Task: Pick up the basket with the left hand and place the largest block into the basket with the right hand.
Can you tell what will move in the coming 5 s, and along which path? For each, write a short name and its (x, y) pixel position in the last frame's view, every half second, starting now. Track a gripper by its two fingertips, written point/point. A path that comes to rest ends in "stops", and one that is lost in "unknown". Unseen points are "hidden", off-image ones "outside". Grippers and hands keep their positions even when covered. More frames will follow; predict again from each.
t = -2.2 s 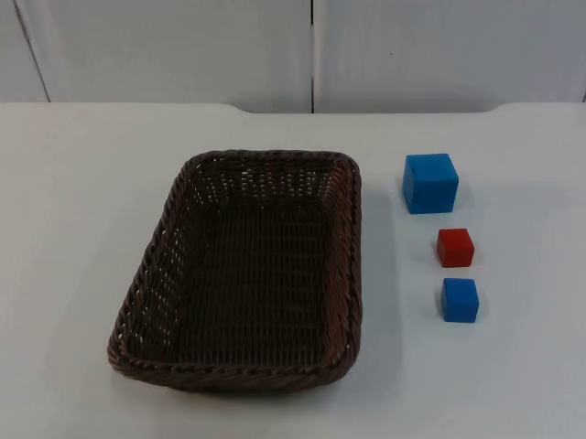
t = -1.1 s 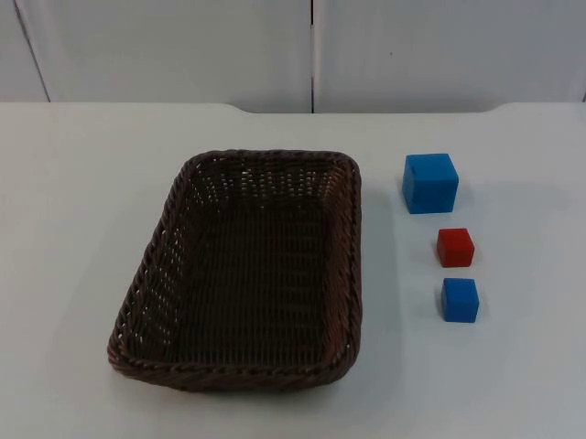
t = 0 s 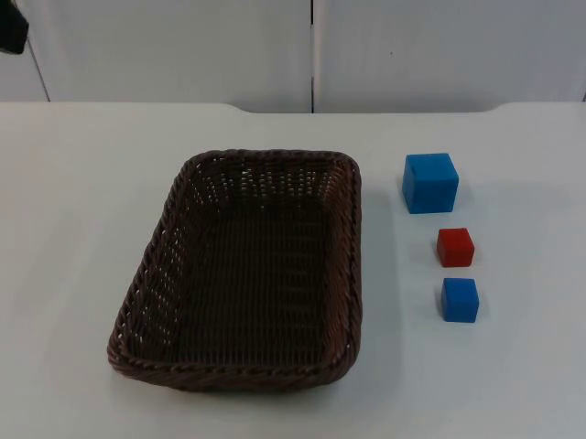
dark brown wicker basket: (247, 272) (247, 272) (247, 272) (247, 272) (247, 272) (247, 272) (241, 283) (246, 223) (238, 195) (222, 231) (217, 250)
robot's left gripper: outside/(14, 25) (14, 70)/(106, 62) (81, 150)/(161, 144) (130, 216)/(198, 209) (152, 250)/(216, 240) (174, 265)/(229, 257) (201, 262)/(210, 261) (205, 203)/(215, 199) (184, 162)/(195, 157) (167, 216)/(179, 211) (168, 218)/(179, 213)

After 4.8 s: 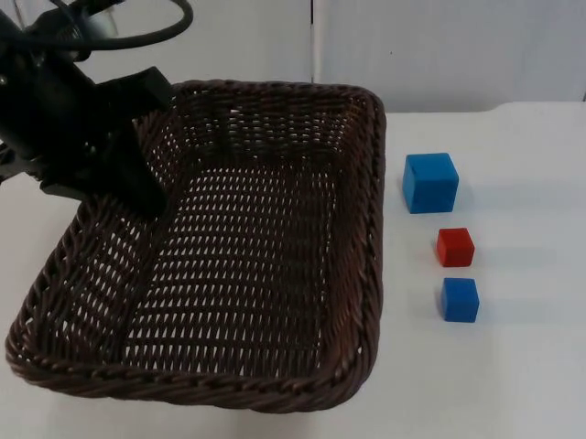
large blue cube: (430, 183) (430, 183) (430, 183) (430, 183) (430, 183) (430, 183) (430, 183) (430, 183) (430, 183) (430, 183) (438, 140)
robot's right gripper: outside outside outside outside outside (561, 45)/outside (459, 45)/(551, 45) (442, 62)/(529, 64) (420, 99)/(498, 99) (404, 117)/(468, 120) (422, 80)/(462, 83)

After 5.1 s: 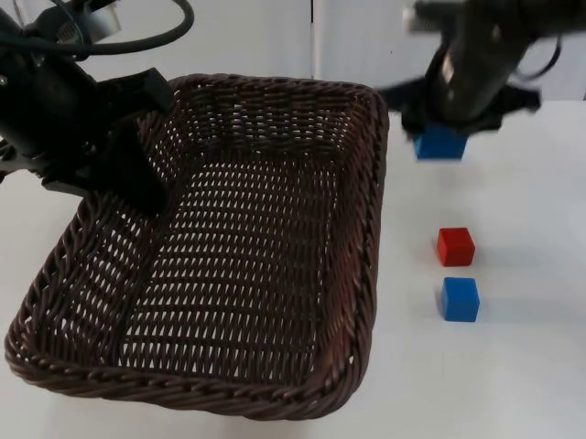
large blue cube: (439, 129) (502, 30) (533, 44) (483, 57) (432, 70) (378, 94) (306, 159) (280, 199) (285, 221) stops
robot's right gripper: (431, 55)/(473, 59) outside outside outside outside outside (242, 94)/(291, 65) (228, 96)/(277, 67) (219, 68)/(284, 34) outside outside

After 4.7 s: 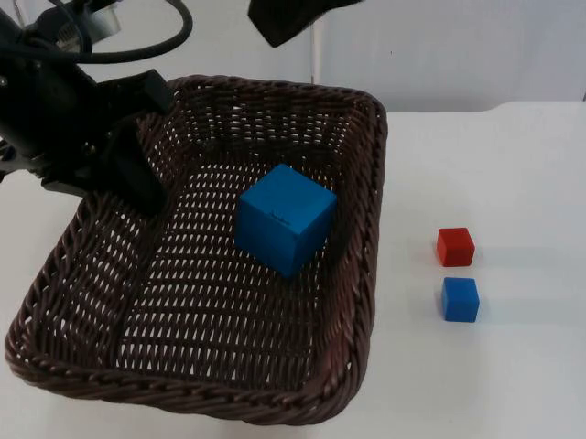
dark brown wicker basket: (215, 250) (212, 254) (218, 219) (227, 237) (239, 280) (251, 279) stops
large blue cube: (286, 220) (286, 225) (286, 202) (289, 228) (295, 273) (305, 269) stops
robot's left gripper: (168, 213)/(180, 209) (168, 213)/(180, 209) (170, 185)/(181, 181) (177, 222)/(187, 220) (199, 258)/(209, 255) (205, 264)/(214, 261) (203, 265)/(217, 259) (190, 230)/(250, 202) (159, 113)/(228, 89) (82, 37)/(165, 15) outside/(5, 26)

